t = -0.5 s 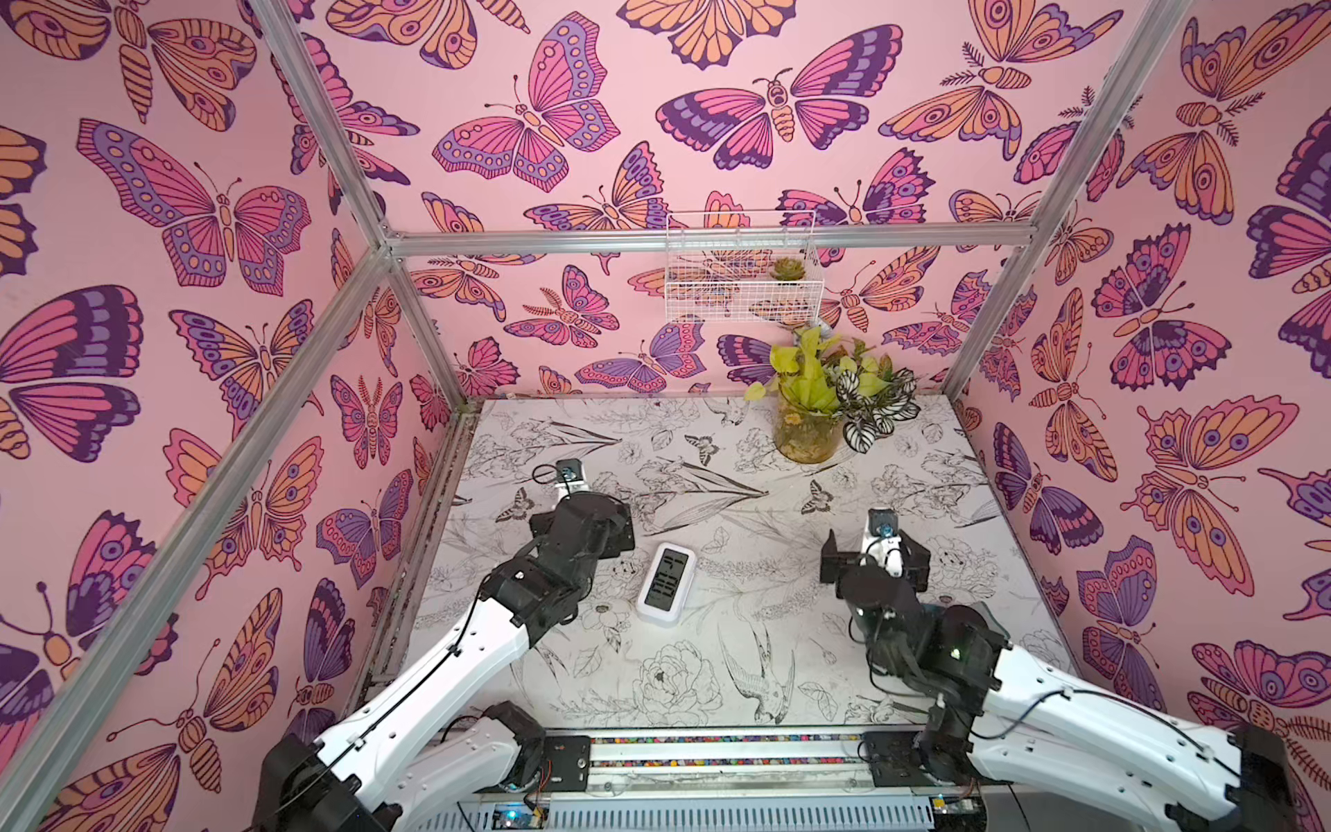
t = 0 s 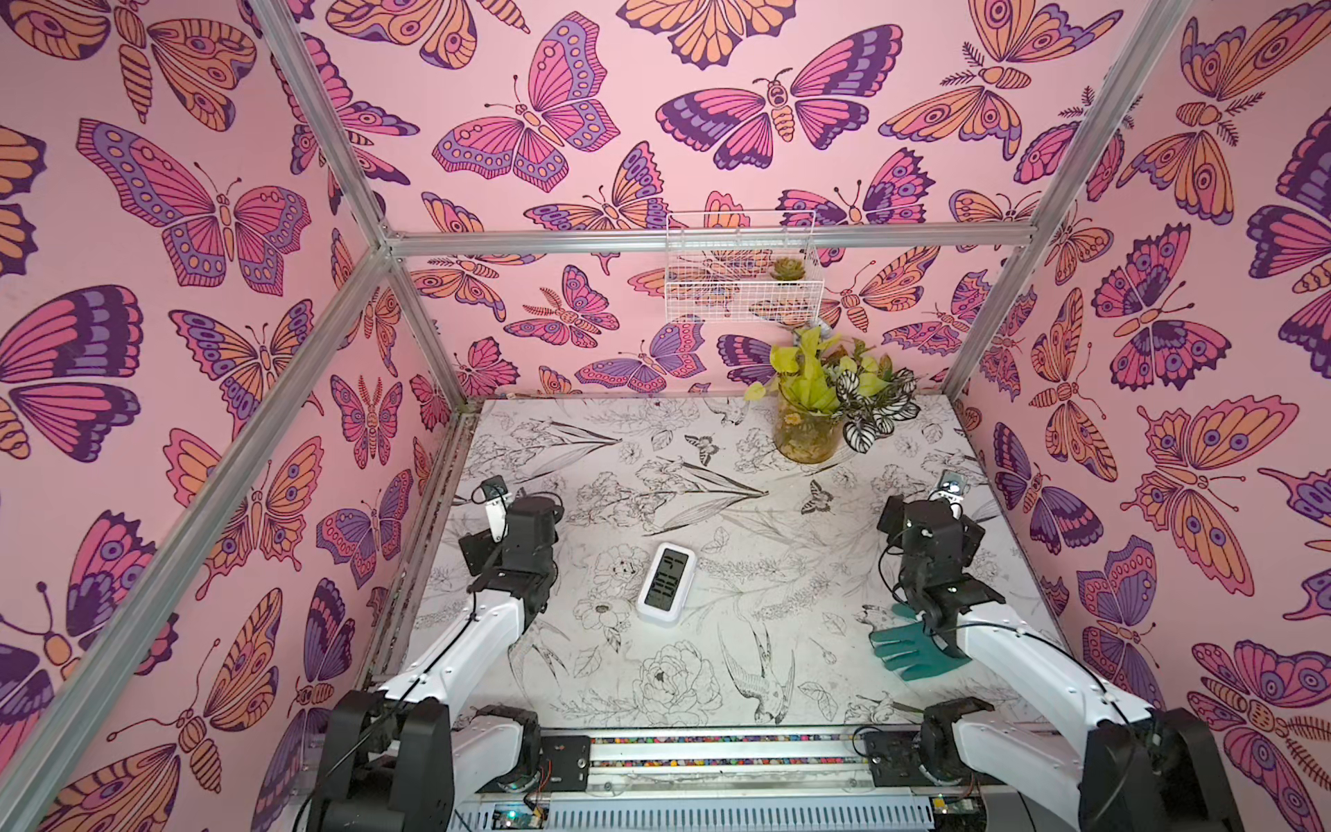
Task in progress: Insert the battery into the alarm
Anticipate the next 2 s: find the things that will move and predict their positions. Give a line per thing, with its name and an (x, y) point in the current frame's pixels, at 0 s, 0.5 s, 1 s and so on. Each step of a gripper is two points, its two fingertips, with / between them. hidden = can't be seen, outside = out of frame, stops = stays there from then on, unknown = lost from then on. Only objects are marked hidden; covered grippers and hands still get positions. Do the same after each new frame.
robot's left gripper: (470, 536)/(524, 514) (484, 523)/(538, 511) (498, 516)/(552, 510) (508, 515)/(560, 509) (508, 513)/(560, 507)
robot's right gripper: (900, 495)/(957, 515) (875, 504)/(930, 513) (871, 499)/(924, 505) stops

